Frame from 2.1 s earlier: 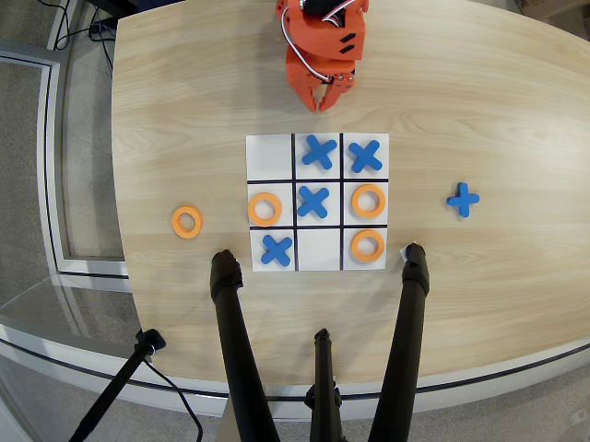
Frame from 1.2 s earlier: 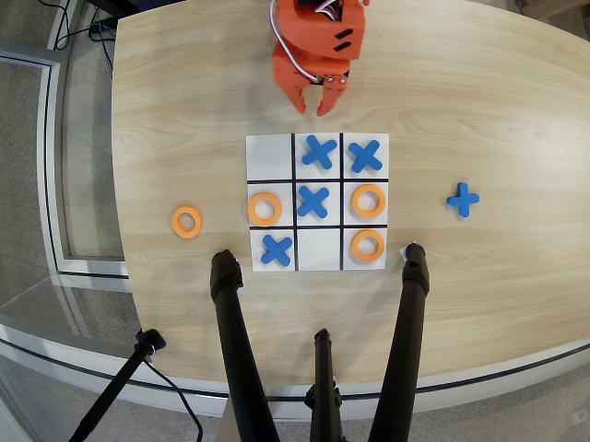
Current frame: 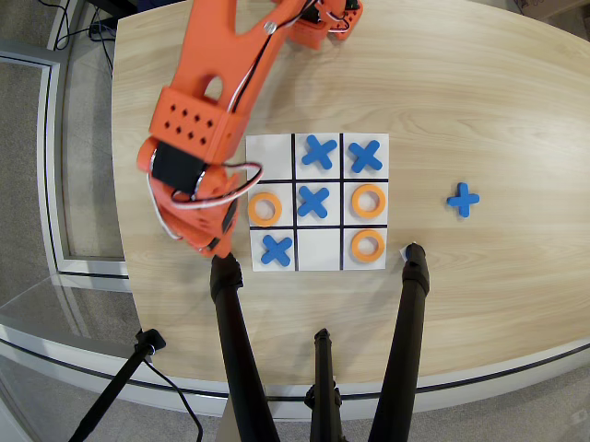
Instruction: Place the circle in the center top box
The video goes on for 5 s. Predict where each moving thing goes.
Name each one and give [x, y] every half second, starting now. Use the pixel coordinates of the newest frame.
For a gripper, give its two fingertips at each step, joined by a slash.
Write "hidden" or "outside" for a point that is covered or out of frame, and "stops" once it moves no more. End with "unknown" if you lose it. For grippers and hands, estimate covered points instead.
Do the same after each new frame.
orange ring: hidden hidden hidden hidden [188, 203] hidden [187, 196] hidden hidden hidden [185, 182]
gripper: [202, 229]/[222, 247] [188, 233]/[205, 251] [191, 214]/[207, 231] [196, 205]/[212, 221] [188, 226]/[204, 244] [194, 222]/[210, 239] [196, 213]/[204, 222] [194, 208]/[194, 208] [206, 225]/[206, 225] [258, 220]/[258, 220] [332, 220]/[332, 220]

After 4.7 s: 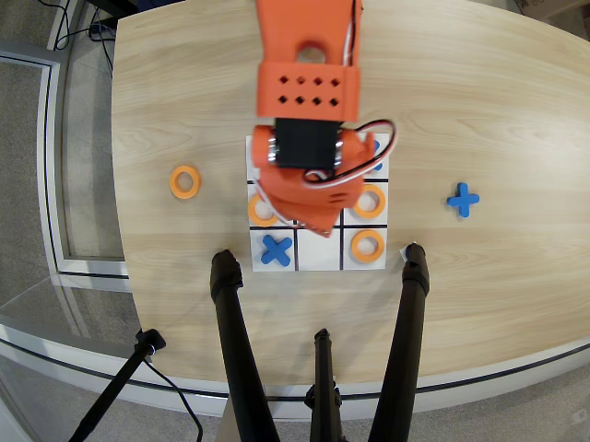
gripper: [300, 209]/[300, 209] [335, 233]/[335, 233] [318, 239]/[318, 239] [314, 242]/[324, 247] [314, 241]/[328, 248] [305, 236]/[322, 245] [281, 221]/[301, 232] [266, 143]/[285, 150] [273, 131]/[292, 138] [247, 123]/[247, 123] [210, 199]/[219, 211]

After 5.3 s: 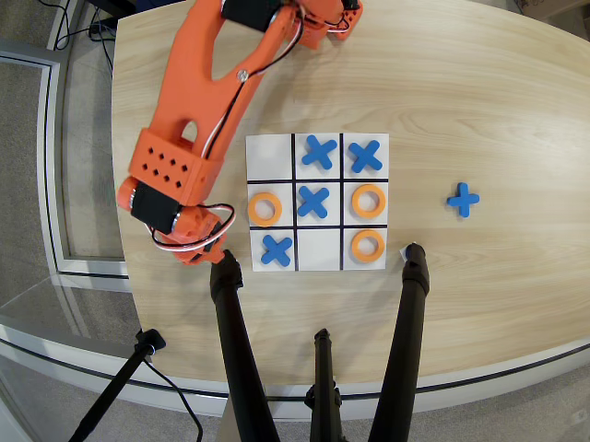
gripper: [202, 223]/[221, 250] [192, 222]/[213, 245] [197, 210]/[213, 226] [209, 213]/[209, 213] [235, 227]/[235, 227] [303, 140]/[303, 140] [318, 126]/[318, 126] [334, 187]/[334, 187] [325, 232]/[327, 232] [314, 234]/[330, 238] [315, 235]/[315, 235]

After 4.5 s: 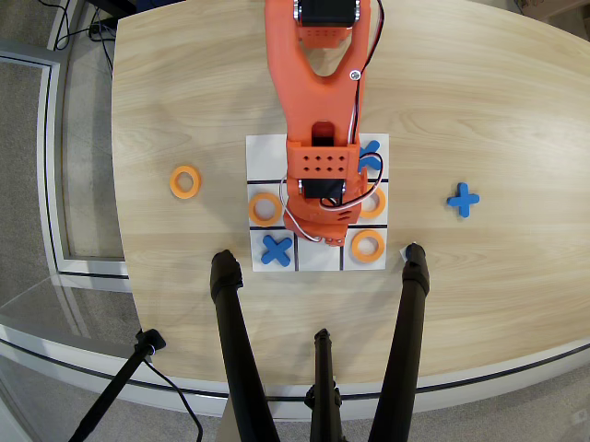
gripper: [314, 234]/[330, 238] [315, 235]/[315, 235] [303, 240]/[303, 240] [238, 191]/[238, 191] [205, 148]/[205, 148] [198, 171]/[206, 176] [191, 179]/[216, 196] [182, 181]/[207, 198] [191, 176]/[215, 192] [198, 172]/[203, 175] [205, 174]/[208, 176]

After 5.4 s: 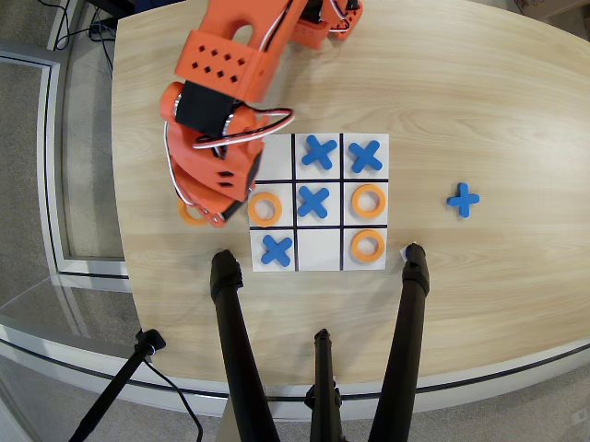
orange ring: [196, 205] [322, 233] [333, 254] hidden hidden hidden hidden [317, 247] stops
gripper: [214, 209]/[217, 212] [334, 227]/[338, 229] [341, 253]/[345, 255] [328, 244]/[332, 245] [328, 243]/[331, 245] [329, 244]/[334, 246] [321, 252]/[335, 258] [314, 221]/[332, 229] [334, 134]/[342, 134] [328, 123]/[328, 123] [328, 120]/[328, 120]

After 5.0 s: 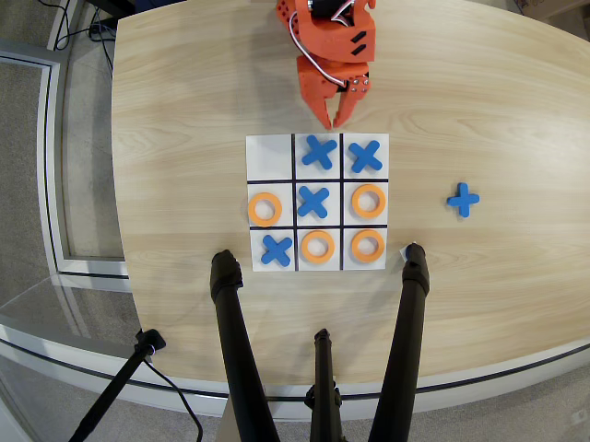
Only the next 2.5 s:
gripper: [328, 120]/[328, 120] [321, 103]/[321, 103] [267, 88]/[267, 88] [232, 20]/[232, 20] stops

